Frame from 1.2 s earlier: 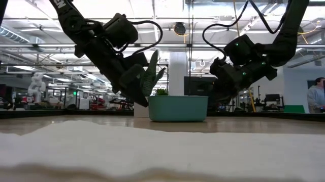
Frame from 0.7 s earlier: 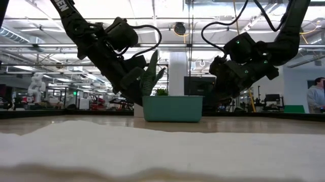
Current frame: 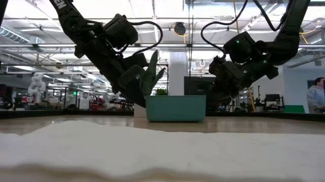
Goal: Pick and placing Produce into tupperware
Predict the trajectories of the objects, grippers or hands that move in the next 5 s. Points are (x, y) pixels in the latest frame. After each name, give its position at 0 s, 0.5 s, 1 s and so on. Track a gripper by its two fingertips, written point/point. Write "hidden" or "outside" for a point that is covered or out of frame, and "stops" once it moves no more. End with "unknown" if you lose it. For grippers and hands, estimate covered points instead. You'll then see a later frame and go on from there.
robot's left gripper: (150, 106)/(150, 106) (150, 105)/(150, 105) (150, 106)/(150, 106) (148, 107)/(148, 107) (145, 109)/(145, 109) (134, 112)/(134, 112) (134, 78)/(134, 78) (118, 53)/(118, 53) (107, 42)/(107, 42) (94, 36)/(94, 36) (81, 33)/(81, 33)
robot's right gripper: (196, 95)/(196, 95) (196, 95)/(196, 95) (197, 96)/(197, 96) (198, 98)/(198, 98) (199, 100)/(199, 100) (204, 105)/(204, 105) (217, 77)/(217, 77) (224, 49)/(224, 49) (237, 25)/(237, 25) (247, 25)/(247, 25) (257, 18)/(257, 18)

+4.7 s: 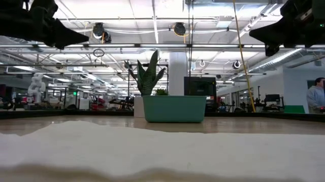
robot's left gripper: (90, 39)/(90, 39) (78, 33)/(78, 33) (76, 35)/(76, 35) (77, 43)/(77, 43) (77, 42)/(77, 42) (77, 40)/(76, 39) stops
robot's right gripper: (249, 26)/(249, 26) (258, 20)/(258, 20) (261, 17)/(261, 17) stops

